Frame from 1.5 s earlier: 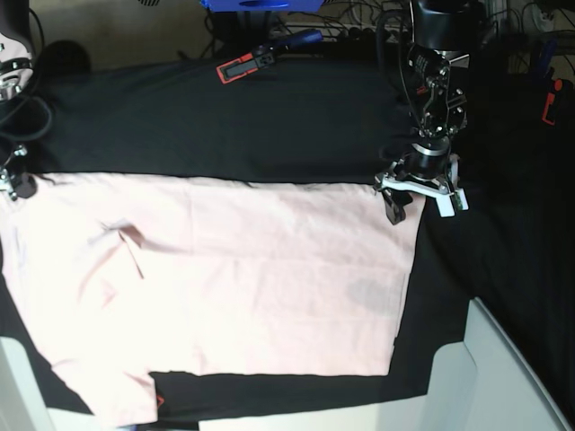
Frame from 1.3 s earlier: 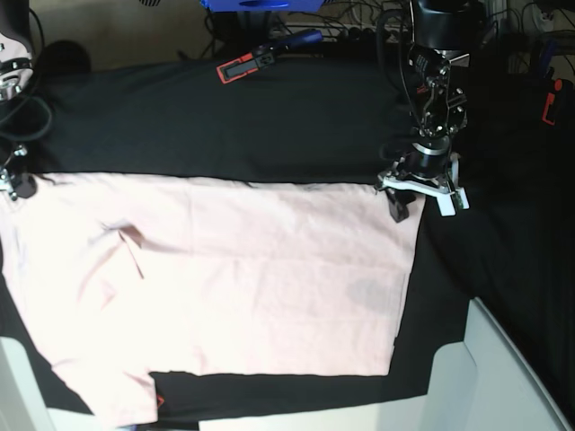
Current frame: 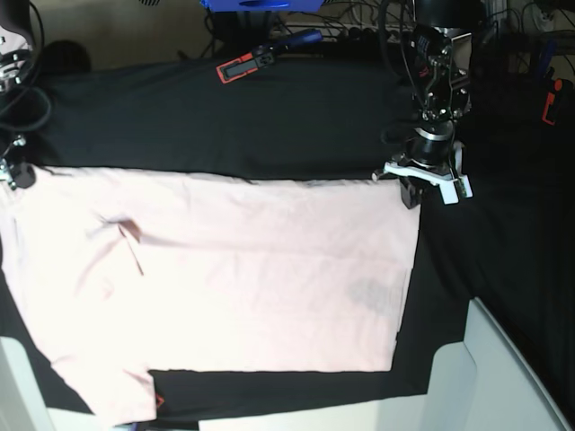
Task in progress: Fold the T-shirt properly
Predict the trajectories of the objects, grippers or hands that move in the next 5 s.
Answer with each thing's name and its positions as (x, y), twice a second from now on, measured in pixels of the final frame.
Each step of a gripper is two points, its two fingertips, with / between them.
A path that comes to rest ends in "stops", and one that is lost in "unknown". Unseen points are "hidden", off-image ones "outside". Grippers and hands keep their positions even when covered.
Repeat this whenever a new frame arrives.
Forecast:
pale pink T-shirt: (200, 277) (202, 266) (203, 256) (204, 246) (205, 229) (206, 217) (207, 213) stops
robot's left gripper: (407, 201)/(405, 201) (409, 190)/(407, 191) (420, 176)/(418, 176) (422, 160)/(420, 161) (420, 127)/(418, 128) (431, 115)/(430, 115) (431, 110)/(429, 111) (431, 108)/(427, 110) (468, 103)/(448, 110) (502, 111)/(483, 120) (509, 181)/(487, 186)
robot's right gripper: (31, 182)/(31, 182) (18, 174)/(18, 173) (18, 173)/(17, 172) (19, 158)/(19, 157) (19, 142)/(19, 141) (20, 133)/(19, 133) (20, 133)/(19, 133) (23, 136)/(21, 132) (23, 142)/(18, 127) outside (8, 217)/outside

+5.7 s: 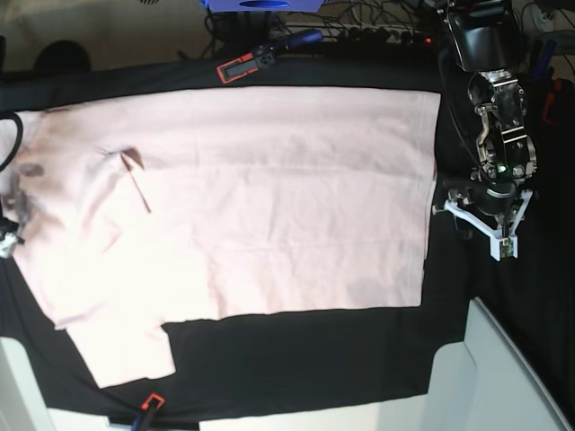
robot's left gripper: (486, 226)/(463, 229) (488, 223)/(465, 226) (481, 221)/(458, 224) (455, 226)/(433, 230) (456, 227)/(433, 232) (457, 225)/(434, 230) (457, 224)/(435, 229) (455, 225)/(433, 229) (431, 242)/(407, 248) (433, 245)/(408, 252) (428, 251)/(405, 258)
robot's right gripper: (15, 249)/outside (36, 231)/(16, 223) (32, 229)/(14, 221) (35, 230)/(16, 222) (37, 231)/(17, 223) (35, 258)/(16, 250) (52, 238)/(32, 233) (43, 235)/(42, 235) stops

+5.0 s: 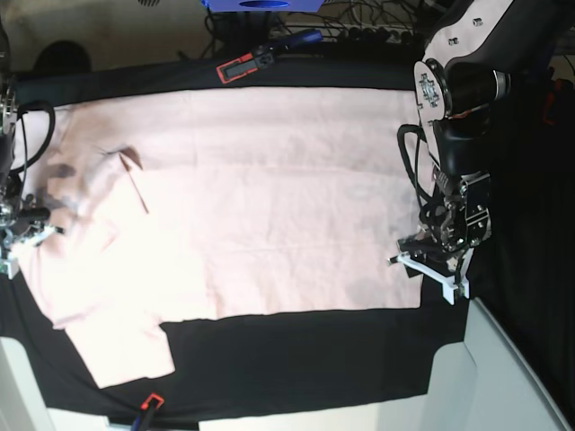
pale pink T-shirt: (208, 210) (209, 210) (210, 210) (210, 211) (208, 210) (206, 209) (204, 204) (202, 198) (196, 185) (194, 180) (193, 179)
robot's left gripper: (428, 251)/(405, 258) (417, 252)/(413, 254) (427, 258)/(426, 258) (429, 258)/(427, 259) (408, 266)/(407, 267) (411, 259)/(410, 259) (415, 246)/(414, 246) (420, 223)/(418, 223) (420, 182)/(419, 182) (420, 159)/(419, 159) (431, 153)/(409, 152)
robot's right gripper: (43, 235)/(42, 235) (43, 235)/(42, 235) (44, 240)/(43, 240) (38, 255)/(37, 254) (34, 238)/(33, 238) (28, 239)/(27, 239) (24, 230)/(23, 230) (18, 217)/(17, 217) (14, 188)/(13, 188) (30, 167)/(24, 165) (3, 204)/outside

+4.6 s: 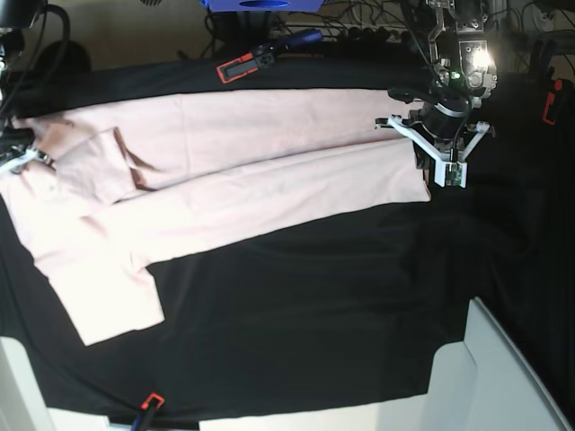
robot's left gripper: (420, 159)/(419, 159) (432, 154)/(409, 153) (438, 155)/(415, 155) (479, 156)/(457, 158) (478, 156)/(456, 158) (478, 156)/(455, 158) (476, 155)/(454, 157) (481, 171)/(458, 173) (475, 182)/(453, 185) (459, 191)/(438, 195) (437, 198)/(407, 202)
robot's right gripper: (22, 169)/(10, 164) outside (22, 260)/outside (50, 254)/(24, 243) (52, 244)/(32, 236) (60, 252)/(37, 248) (95, 274)/(67, 271) (109, 259)/(84, 256) (96, 256)/(95, 256) (84, 277)/(84, 277) (84, 271)/(83, 271)

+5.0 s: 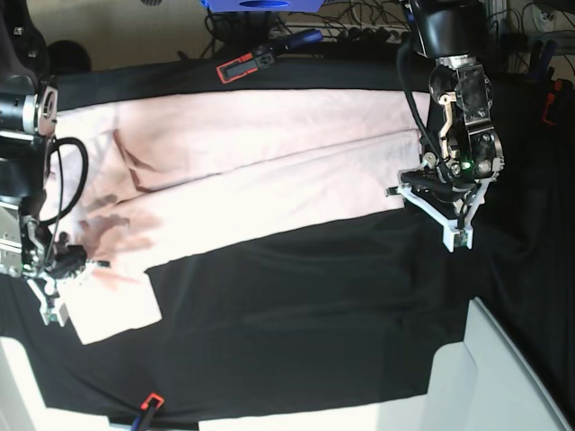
pale pink T-shirt: (194, 180) (194, 180) (194, 180) (196, 182) (199, 185) (203, 189) stops
robot's left gripper: (437, 198)/(407, 202) (441, 188)/(414, 197) (418, 202)/(390, 209) (405, 204)/(403, 205) (416, 226)/(414, 226) (424, 247)/(421, 248) (424, 268)/(422, 269) (422, 256)/(419, 256) (421, 247)/(419, 247) (423, 246)/(420, 247) (421, 242)/(419, 242)
robot's right gripper: (84, 271)/(83, 271) (83, 267)/(82, 267) (83, 265)/(82, 265) (84, 265)/(83, 265) (81, 288)/(80, 288) (79, 290)/(78, 290) (62, 296)/(61, 296) (100, 282)/(70, 276) (137, 281)/(107, 279) (141, 276)/(111, 271) (121, 269)/(120, 269)

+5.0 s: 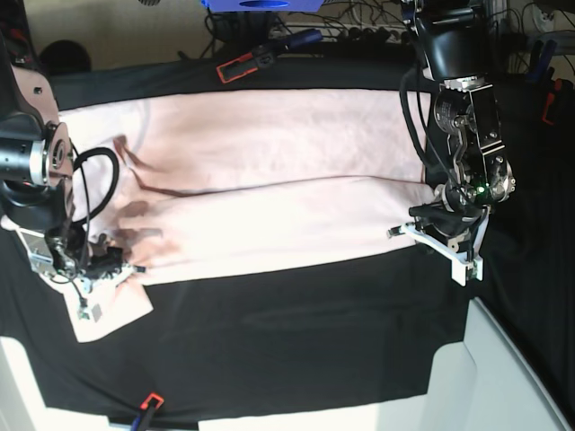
pale pink T-shirt: (204, 187) (207, 191) (207, 193) (205, 181) (201, 168) (201, 164) stops
robot's left gripper: (421, 242)/(419, 242) (422, 259)/(420, 259) (429, 272)/(427, 273) (419, 250)/(417, 251) (413, 225)/(410, 225) (410, 212)/(407, 211) (400, 191)/(398, 190) (414, 195)/(387, 187) (460, 215)/(431, 212) (476, 206)/(449, 204) (475, 208)/(448, 206)
robot's right gripper: (121, 269)/(120, 269) (96, 298)/(95, 298) (70, 303)/(69, 303) (58, 260)/(56, 260) (72, 215)/(71, 214) (73, 195)/(72, 195) (84, 175)/(83, 174) (87, 169)/(71, 165) (51, 236)/(34, 232) (91, 266)/(73, 264) (107, 254)/(89, 254)

